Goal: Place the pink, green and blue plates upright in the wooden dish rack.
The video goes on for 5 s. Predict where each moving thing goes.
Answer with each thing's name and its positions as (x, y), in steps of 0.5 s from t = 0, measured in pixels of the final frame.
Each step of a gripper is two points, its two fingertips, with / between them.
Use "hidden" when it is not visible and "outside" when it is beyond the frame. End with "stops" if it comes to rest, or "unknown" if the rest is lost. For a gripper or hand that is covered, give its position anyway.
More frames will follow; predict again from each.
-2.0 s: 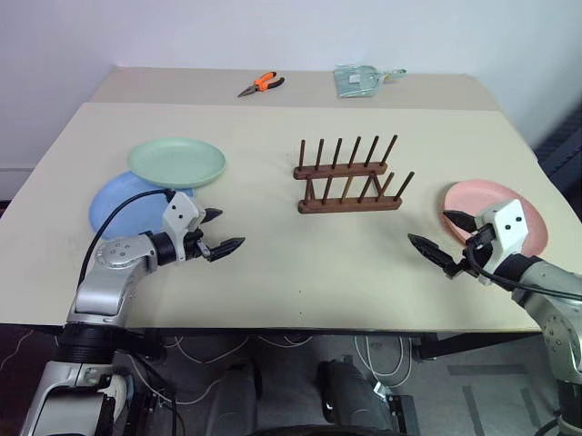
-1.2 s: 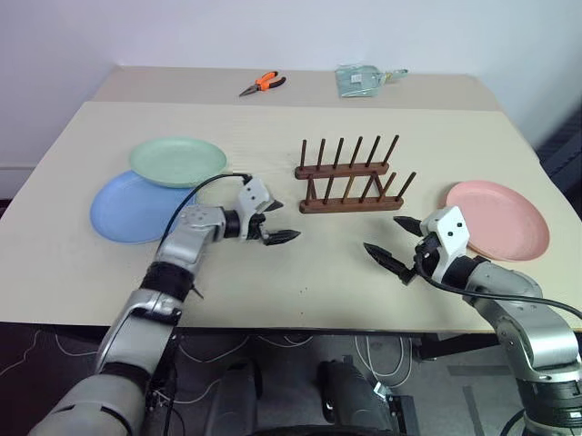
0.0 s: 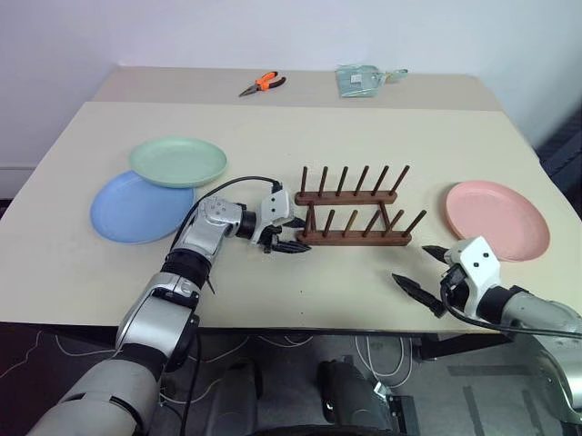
wooden dish rack: (356, 212) (359, 213) (356, 200) (352, 182) stops
pink plate: (497, 221) (503, 223) (500, 222) (497, 221) (483, 201) (448, 152) (413, 103) (415, 126) (406, 155) stops
green plate: (177, 162) (185, 161) (182, 162) (178, 163) (178, 163) (178, 163) (178, 163) (178, 163) (178, 163) (178, 163) (198, 155)
left gripper: (311, 248)/(307, 224) (290, 255)/(288, 251) (316, 238)/(314, 234) (321, 216)/(319, 212) (325, 216)/(323, 212) (313, 210)/(310, 206) (300, 204)/(298, 201) (301, 206)/(298, 203) (286, 201)/(263, 167) (190, 167)/(178, 166) (180, 154)/(174, 163)
right gripper: (392, 273)/(421, 247) (395, 270)/(397, 265) (392, 241)/(395, 238) (415, 230)/(422, 225) (443, 224)/(454, 217) (426, 167)/(436, 163) (410, 111)/(417, 109) (416, 121)/(423, 121) (436, 114)/(475, 100) (387, 148)/(426, 113) (357, 161)/(392, 124)

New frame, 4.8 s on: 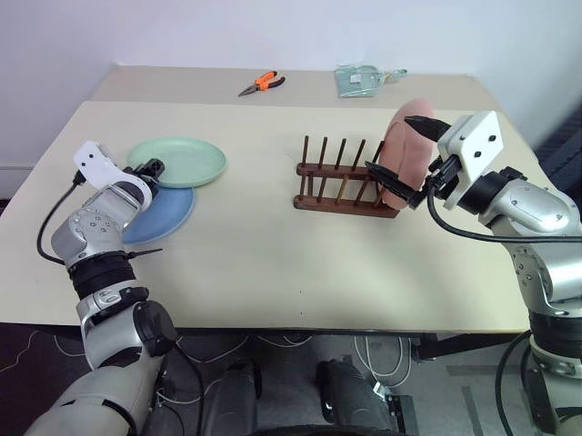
green plate: (178, 163) (228, 144) (277, 126) (317, 116) (335, 124) (352, 131) (361, 151) (358, 151) stops
blue plate: (143, 205) (143, 205) (143, 205) (143, 205) (143, 205) (143, 205) (143, 205) (143, 205) (144, 203) (188, 177) (231, 152)
left gripper: (162, 164)/(156, 174) (208, 137)/(201, 145) (253, 110)/(246, 115) (273, 54)/(236, 65) (279, 113)/(249, 110) (285, 172)/(261, 154) (291, 212)/(266, 180) (171, 151)/(130, 154) (115, 205)/(108, 215) (153, 171)/(147, 179) (191, 137)/(186, 143)
right gripper: (365, 162)/(404, 118) (346, 161)/(373, 132) (328, 160)/(343, 146) (314, 161)/(319, 160) (326, 153)/(333, 152) (339, 145)/(346, 144) (338, 133)/(379, 127) (334, 114)/(382, 71) (276, 170)/(309, 118) (269, 177)/(292, 142) (262, 183)/(275, 167)

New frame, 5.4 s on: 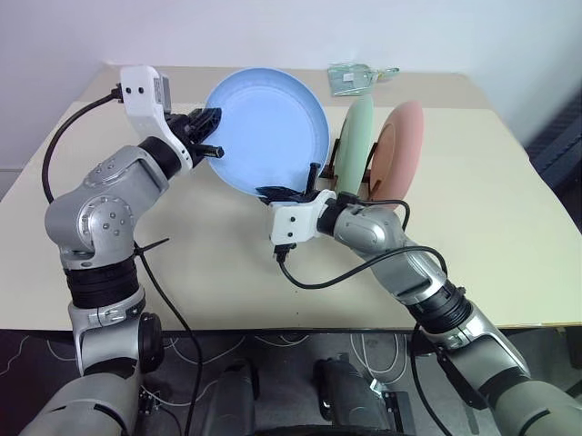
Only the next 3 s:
blue plate: (266, 132) (280, 119) (299, 101) (307, 120) (313, 138) (316, 147) (314, 145)
left gripper: (221, 110)/(216, 114) (240, 149)/(221, 142) (251, 195)/(217, 177) (259, 200)/(226, 181) (263, 203)/(230, 183) (257, 209)/(226, 188) (237, 221)/(208, 198)
right gripper: (256, 189)/(262, 186) (268, 154)/(277, 152) (283, 110)/(296, 109) (299, 101)/(323, 91) (313, 89)/(351, 69) (351, 121)/(395, 97) (425, 217)/(461, 199)

